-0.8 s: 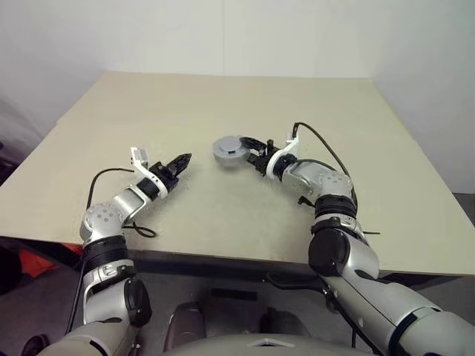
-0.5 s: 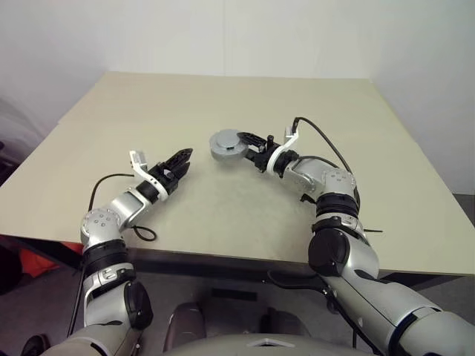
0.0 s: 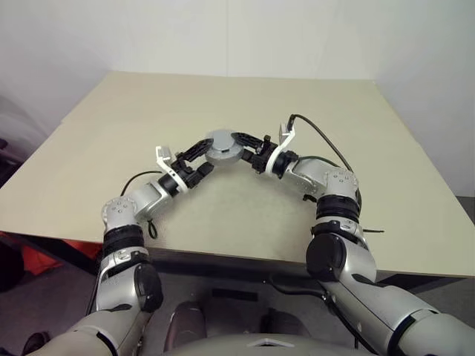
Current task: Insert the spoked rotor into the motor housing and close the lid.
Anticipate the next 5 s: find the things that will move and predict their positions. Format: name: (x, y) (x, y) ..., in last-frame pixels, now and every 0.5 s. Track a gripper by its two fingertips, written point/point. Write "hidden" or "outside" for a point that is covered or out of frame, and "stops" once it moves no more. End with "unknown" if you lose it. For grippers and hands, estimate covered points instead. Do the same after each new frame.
round grey motor housing: (223, 147) (224, 146) (224, 146) (175, 147) (138, 156) (137, 163) (130, 173) (141, 175) (150, 172) (147, 171) (146, 171)
left gripper: (213, 139)/(214, 165) (220, 139)/(218, 159) (225, 138)/(222, 156) (175, 139)/(174, 154) (137, 146)/(138, 161) (133, 148)/(135, 167) (122, 161)/(126, 181) (146, 179)/(141, 198) (199, 190)/(193, 197) (227, 190)/(216, 181) (230, 189)/(213, 175)
right gripper: (231, 134)/(234, 151) (231, 134)/(235, 151) (232, 132)/(236, 151) (240, 132)/(246, 151) (246, 133)/(253, 152) (245, 137)/(253, 155) (246, 141)/(255, 158) (248, 147)/(259, 162) (260, 177)/(271, 177) (272, 199)/(282, 186) (272, 194)/(284, 180)

